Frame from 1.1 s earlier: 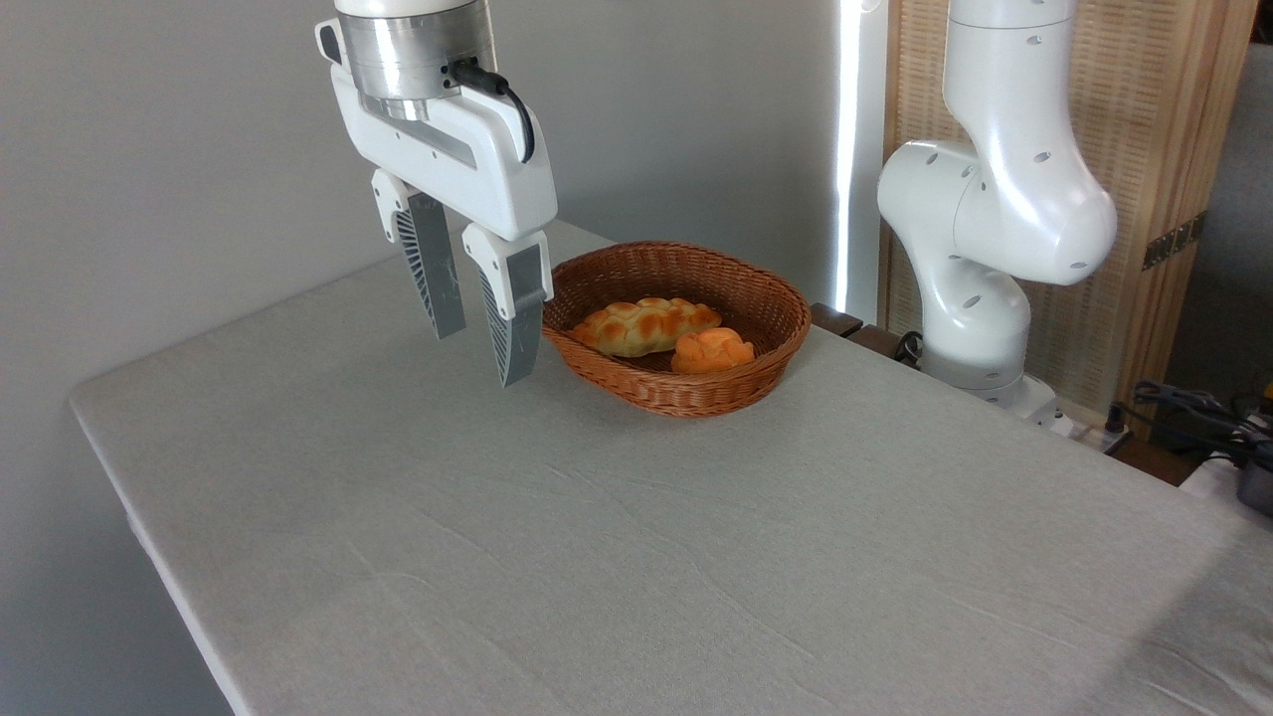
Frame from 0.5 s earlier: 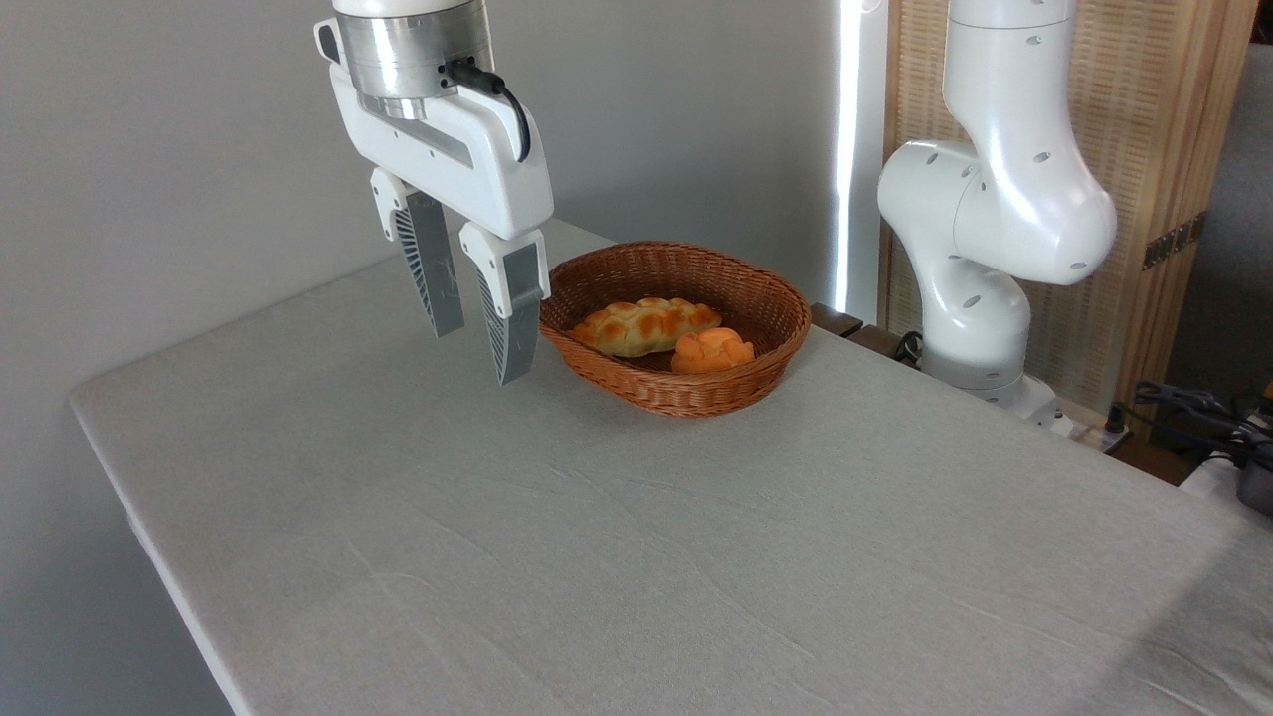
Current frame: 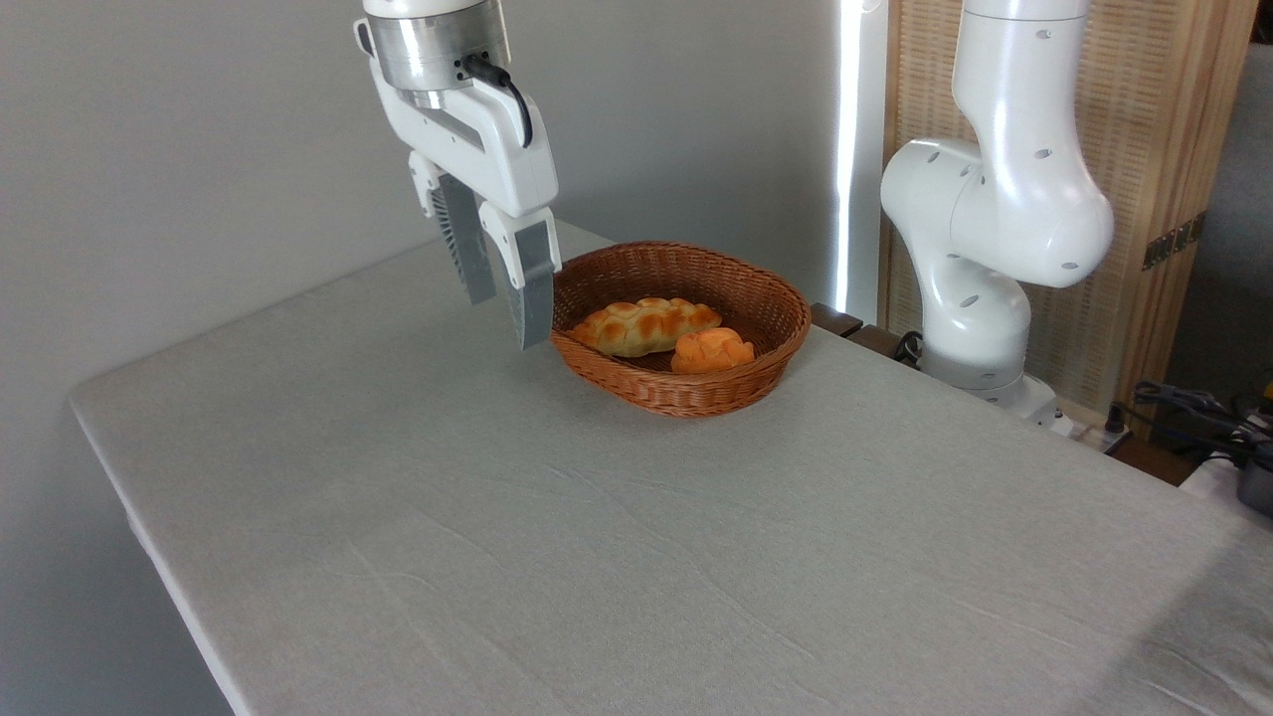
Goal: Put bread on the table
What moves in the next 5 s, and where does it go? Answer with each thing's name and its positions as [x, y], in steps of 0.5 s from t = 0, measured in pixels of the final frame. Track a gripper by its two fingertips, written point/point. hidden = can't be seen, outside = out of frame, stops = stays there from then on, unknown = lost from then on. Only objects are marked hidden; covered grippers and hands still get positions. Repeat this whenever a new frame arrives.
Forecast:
braided bread loaf: [642, 326] [642, 326] [642, 327] [642, 328] [641, 327] [641, 293] [571, 288] [438, 372] [397, 443] [394, 457] [394, 457]
robot gripper: [483, 300]/[535, 346] [563, 278]/[603, 310] [598, 293]/[644, 317] [601, 313]/[644, 345] [608, 315]/[644, 346] [613, 282]/[642, 309] [544, 275]/[571, 300] [411, 356]/[441, 385] [366, 414]/[402, 447] [365, 387]/[414, 426] [391, 352]/[457, 392]

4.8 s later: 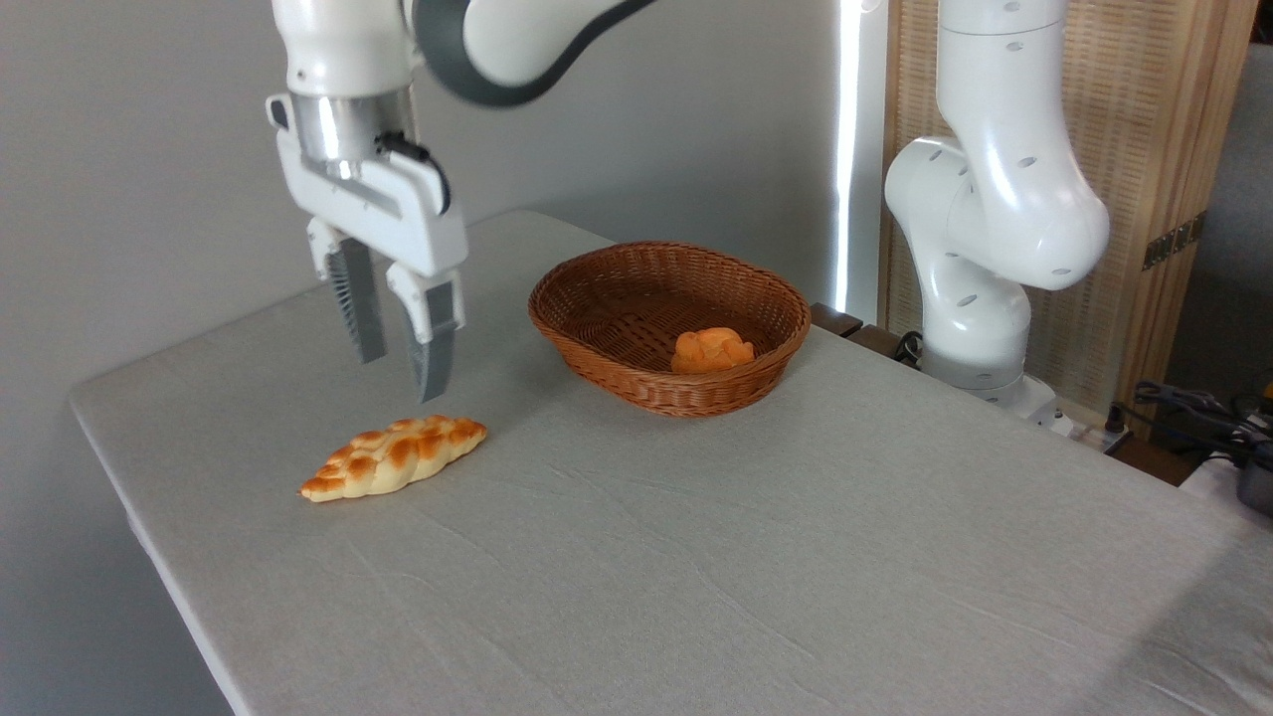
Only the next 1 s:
robot gripper: [372, 360]/[432, 400] [420, 340]/[495, 380] [421, 343]/[497, 383]

